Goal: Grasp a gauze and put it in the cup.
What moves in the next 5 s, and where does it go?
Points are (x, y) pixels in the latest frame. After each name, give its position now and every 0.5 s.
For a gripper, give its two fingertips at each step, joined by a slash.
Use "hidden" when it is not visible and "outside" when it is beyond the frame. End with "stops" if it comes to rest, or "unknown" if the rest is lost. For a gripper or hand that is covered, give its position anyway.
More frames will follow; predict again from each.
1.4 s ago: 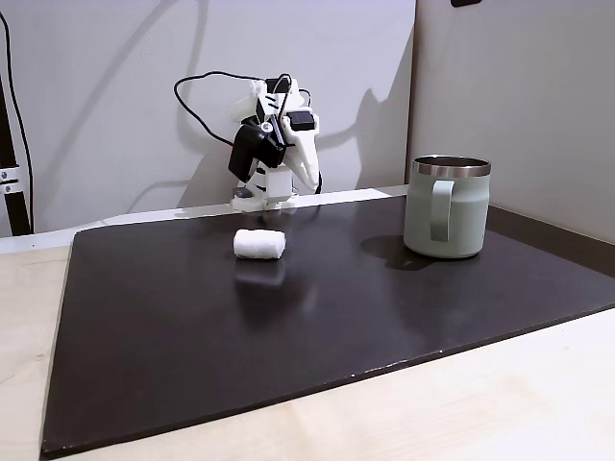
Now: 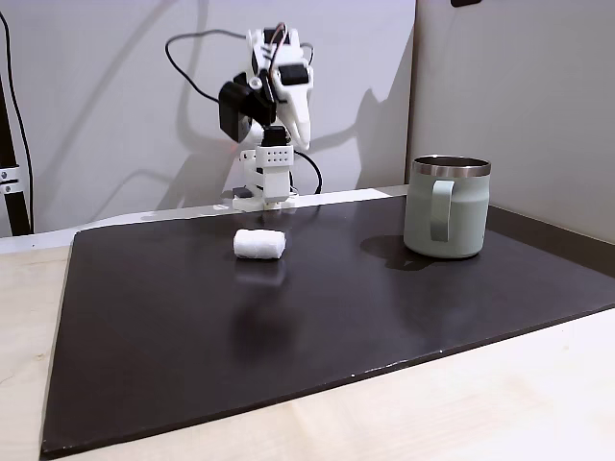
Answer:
white gauze roll: (259, 244) (259, 244) (259, 244) (259, 244) (259, 244) (261, 241) (266, 201) (281, 141) (347, 97) (425, 102) (442, 120)
white robot gripper: (307, 148)/(303, 149) (266, 166)/(268, 164) (254, 190)/(266, 183) (239, 230)/(260, 219) (241, 258)/(260, 242) (248, 258)/(261, 246) (256, 216)/(265, 207) (272, 153)/(278, 148) (345, 105)/(342, 104) (428, 109)/(415, 109) (450, 127)/(434, 127)

